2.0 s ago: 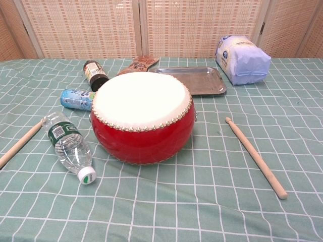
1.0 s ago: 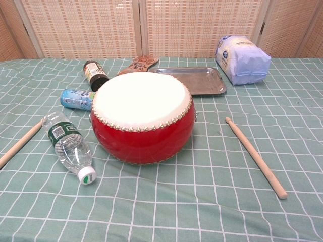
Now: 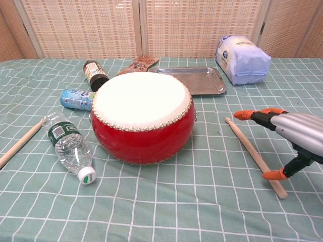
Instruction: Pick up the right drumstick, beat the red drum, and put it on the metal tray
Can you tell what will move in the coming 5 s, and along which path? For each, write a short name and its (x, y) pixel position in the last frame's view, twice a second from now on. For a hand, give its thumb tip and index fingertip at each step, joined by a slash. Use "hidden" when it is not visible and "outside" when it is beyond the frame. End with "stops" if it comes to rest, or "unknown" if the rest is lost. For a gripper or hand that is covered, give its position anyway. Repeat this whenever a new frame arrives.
wooden drumstick: (255, 157) (259, 154) (269, 147) (272, 144) (272, 144) (270, 145) (265, 151) (268, 155) stops
robot hand: (263, 175)/(234, 115) (268, 174)/(243, 117) (285, 160)/(265, 107) (286, 137)/(268, 97) (264, 120)/(242, 104) (255, 124)/(231, 111) (252, 138)/(225, 118) (254, 153)/(232, 115) (245, 154)/(233, 132) (246, 156)/(236, 141) (244, 157)/(236, 144)

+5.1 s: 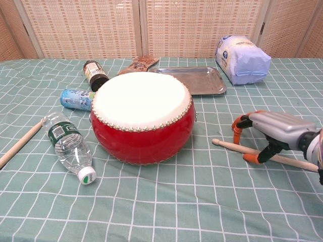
wooden drumstick: (268, 155) (266, 147) (264, 119) (265, 88) (267, 85) (264, 94) (278, 102) (272, 101) (270, 101) (267, 101) (257, 102)
robot hand: (244, 157)/(236, 144) (246, 148)/(242, 138) (253, 118)/(249, 110) (263, 77)/(258, 74) (271, 69)/(263, 65) (268, 75)/(258, 68) (267, 88)/(255, 79) (248, 116)/(240, 106) (240, 133)/(249, 125) (234, 137)/(261, 129) (232, 131)/(262, 127)

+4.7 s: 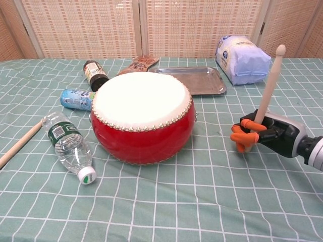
wooden drumstick: (265, 101) (252, 103) (241, 103) (237, 68) (213, 67) (201, 66) (194, 63) (188, 54) (187, 50) (191, 66) (192, 71)
robot hand: (231, 137)/(265, 129) (233, 128)/(259, 127) (232, 117)/(262, 117) (238, 80)/(265, 74) (220, 75)/(240, 68) (208, 72)/(225, 66) (202, 70)/(219, 64) (195, 64)/(213, 59) (194, 60)/(213, 55) (197, 73)/(216, 68) (199, 77)/(217, 71)

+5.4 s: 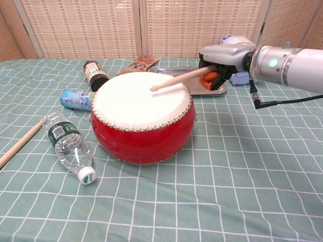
wooden drumstick: (192, 75) (191, 62) (190, 64) (190, 64) (191, 66) (191, 67) (190, 60) (191, 65) (190, 54) (189, 62) (193, 48)
robot hand: (200, 80)/(218, 75) (198, 69)/(217, 64) (198, 71)/(215, 66) (199, 71)/(215, 66) (200, 73)/(216, 68) (201, 74)/(217, 69) (198, 69)/(215, 65) (198, 72)/(215, 68) (197, 63)/(214, 60) (196, 69)/(213, 66) (198, 60)/(216, 56)

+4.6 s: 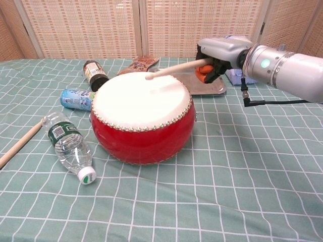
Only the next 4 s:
wooden drumstick: (189, 65) (194, 44) (207, 48) (198, 63) (200, 79) (202, 88) (201, 87) stops
robot hand: (196, 72)/(212, 68) (198, 57)/(217, 53) (212, 61)/(225, 55) (207, 73)/(213, 67) (201, 80)/(202, 58) (195, 80)/(191, 47) (200, 69)/(193, 40) (212, 62)/(204, 41) outside

